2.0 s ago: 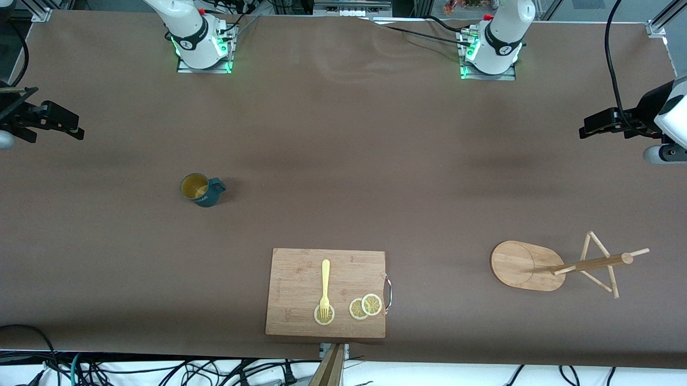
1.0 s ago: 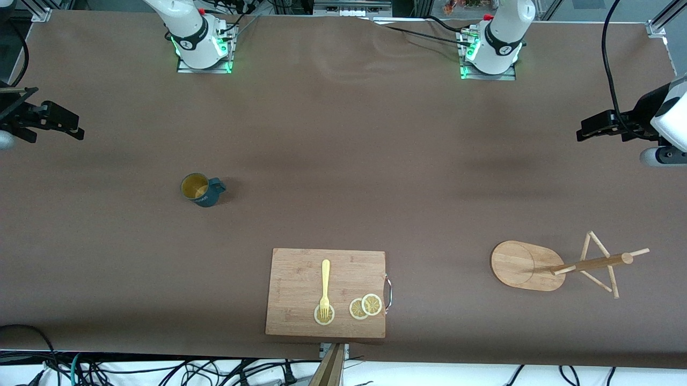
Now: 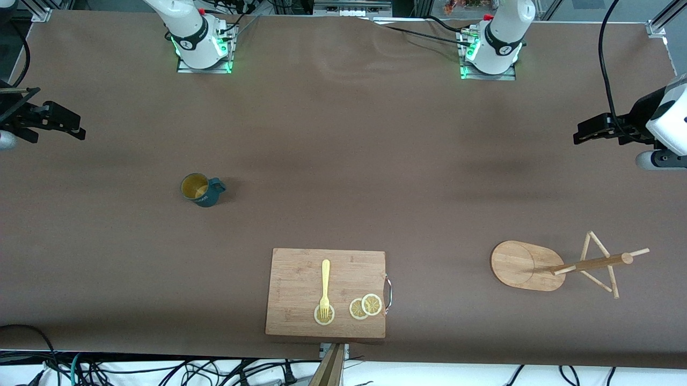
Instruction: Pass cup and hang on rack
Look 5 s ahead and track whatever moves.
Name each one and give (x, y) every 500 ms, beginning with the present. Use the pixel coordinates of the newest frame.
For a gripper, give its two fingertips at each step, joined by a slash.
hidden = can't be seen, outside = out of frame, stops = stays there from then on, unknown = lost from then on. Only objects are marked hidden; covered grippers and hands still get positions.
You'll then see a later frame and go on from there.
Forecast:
teal mug with yellow interior: (202, 190) (202, 190) (202, 190) (202, 190) (202, 190) (202, 190) (202, 192) (223, 191) (290, 185) (357, 183) (361, 183)
robot's right gripper: (38, 138)/(82, 136) (52, 136)/(95, 132) (107, 176)/(144, 170) (142, 193)/(173, 188) (161, 197)/(190, 191) (178, 197)/(186, 195) (181, 200)/(182, 199) (195, 195)/(196, 195) (277, 181)/(278, 181) (338, 182)/(339, 182) (348, 182)/(349, 182)

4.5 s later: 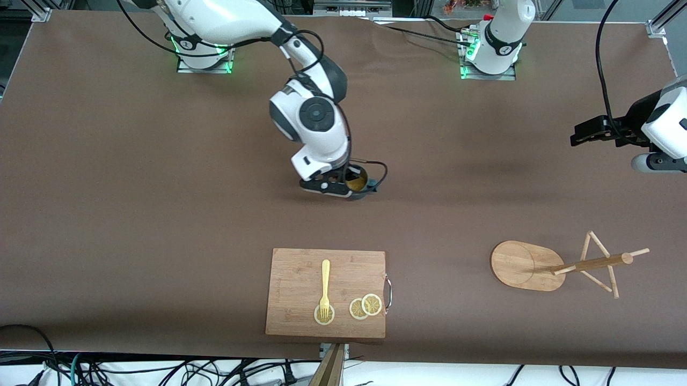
robot's left gripper: (573, 141)/(614, 142) (572, 141)/(612, 142) (571, 141)/(612, 142) (570, 142)/(610, 143) (560, 148)/(599, 149) (506, 157)/(538, 172) (459, 162)/(475, 191) (430, 173)/(433, 205) (411, 173)/(413, 203) (397, 176)/(400, 203) (385, 172)/(387, 199)
robot's right gripper: (339, 182)/(341, 182) (348, 182)/(349, 182) (342, 182)/(358, 184) (325, 173)/(357, 179) (239, 162)/(277, 163) (118, 164)/(160, 159) (53, 161)/(95, 154) (66, 153)/(107, 144) (48, 144)/(90, 139) (19, 143)/(63, 140) (32, 138)/(75, 134)

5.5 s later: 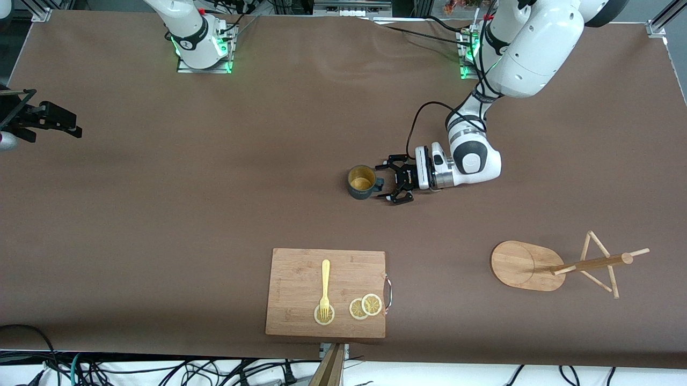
teal mug with yellow interior: (364, 182) (365, 184) (369, 192) (396, 203) (452, 196) (517, 182) (552, 199) (571, 213) (582, 225) (586, 231) (586, 233)
robot's left gripper: (375, 170)/(378, 196) (373, 178)/(374, 187) (377, 185)/(378, 191) (398, 191)/(400, 197) (455, 182)/(455, 187) (532, 163)/(529, 166) (565, 181)/(559, 181) (585, 196)/(577, 195) (596, 211)/(588, 210) (595, 215)/(587, 213) (599, 215)/(579, 213)

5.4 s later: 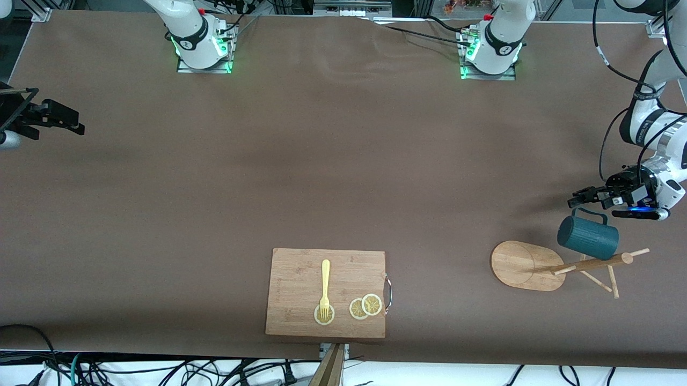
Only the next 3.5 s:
robot's left gripper: (602, 205)/(570, 204) (589, 184)/(565, 184) (584, 162)/(566, 163) (581, 148)/(567, 148) (589, 143)/(594, 145) (581, 153)/(607, 158) (596, 156)/(634, 163) (602, 136)/(645, 138)

